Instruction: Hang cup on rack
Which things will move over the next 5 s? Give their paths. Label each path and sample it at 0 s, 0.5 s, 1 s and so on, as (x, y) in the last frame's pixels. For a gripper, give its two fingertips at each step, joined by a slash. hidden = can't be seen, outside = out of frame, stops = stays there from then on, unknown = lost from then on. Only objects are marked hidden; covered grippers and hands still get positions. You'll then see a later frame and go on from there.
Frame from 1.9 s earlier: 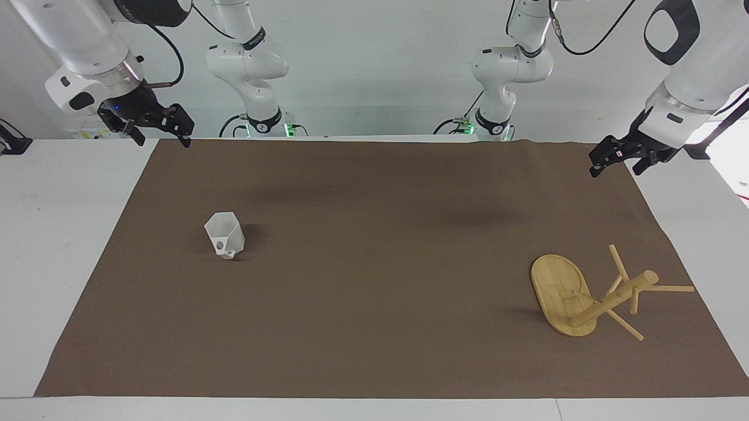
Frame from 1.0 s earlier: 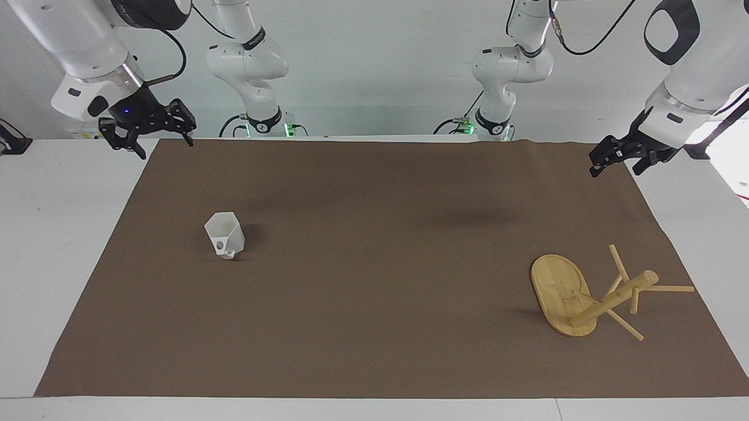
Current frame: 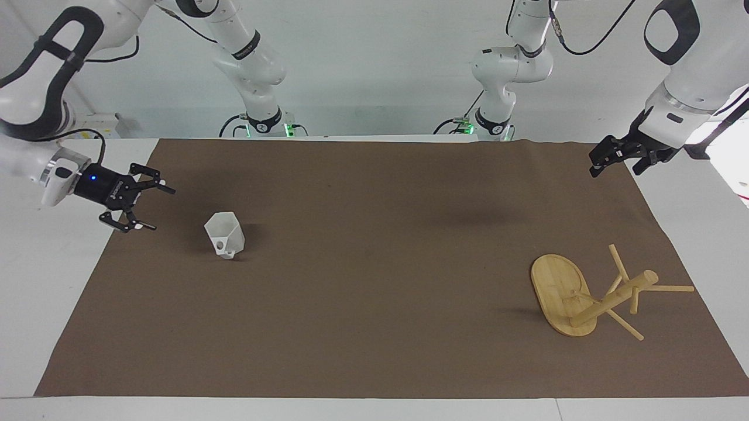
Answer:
white faceted cup: (225, 235) (225, 235) (225, 235) (225, 235) (227, 235) (228, 235) (229, 233) (240, 230) (299, 226) (376, 223) (407, 221)
robot's left gripper: (597, 173)/(636, 170) (597, 173)/(636, 170) (597, 173)/(636, 170) (597, 173)/(636, 170) (597, 173)/(636, 170) (597, 173)/(636, 170) (597, 173)/(636, 170) (597, 173)/(636, 170) (583, 166)/(623, 165) (498, 177)/(536, 172) (444, 196)/(479, 190)
robot's right gripper: (157, 228)/(174, 195) (182, 247)/(193, 216) (199, 251)/(207, 222) (210, 253)/(217, 224) (218, 254)/(223, 225) (226, 253)/(230, 224) (235, 248)/(238, 220) (250, 245)/(250, 223) (312, 242)/(311, 217) (399, 243)/(399, 217) (418, 240)/(418, 214)

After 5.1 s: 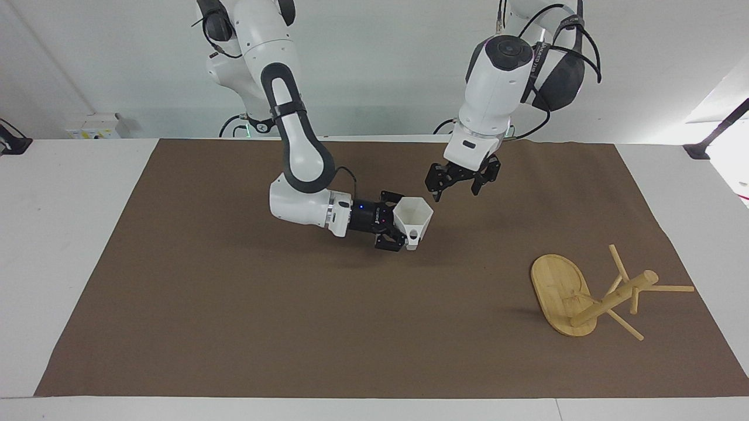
white faceted cup: (412, 221) (414, 222) (414, 223) (413, 225) (415, 229) (426, 236) (474, 261) (525, 280) (538, 279) (525, 270) (535, 271)
robot's left gripper: (437, 200)/(472, 194) (425, 217)/(453, 211) (430, 219)/(433, 218) (429, 219)/(432, 218) (430, 221)/(432, 221) (437, 225)/(438, 224) (490, 251)/(492, 250) (535, 265)/(536, 264) (553, 266)/(553, 265) (541, 260)/(542, 259) (550, 260)/(551, 260)
robot's right gripper: (422, 239)/(423, 213) (423, 240)/(424, 214) (422, 242)/(423, 216) (419, 245)/(422, 214) (406, 251)/(410, 218) (322, 266)/(325, 232) (254, 262)/(261, 227) (196, 230)/(220, 197) (158, 185)/(197, 163) (142, 140)/(188, 134) (145, 139)/(188, 137)

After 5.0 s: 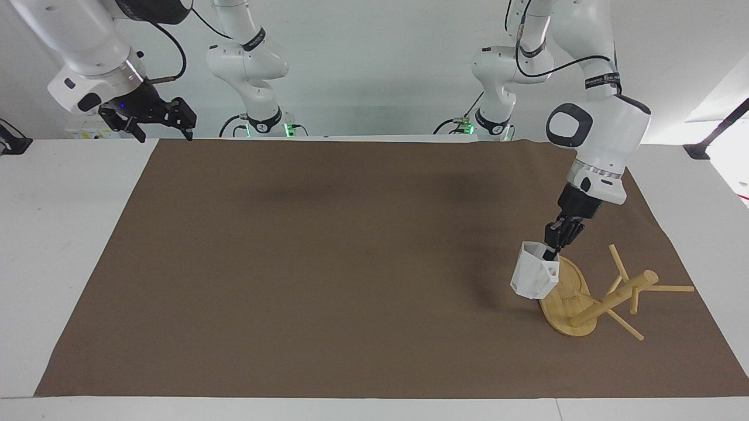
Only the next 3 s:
white faceted cup: (535, 271) (542, 277) (550, 282) (563, 287) (568, 296) (576, 303) (576, 304)
robot's left gripper: (550, 260)/(551, 260) (556, 265)/(557, 264) (563, 270)/(563, 270) (573, 272)/(574, 271) (573, 274)/(574, 270) (566, 253)/(575, 241) (569, 192)/(599, 181)

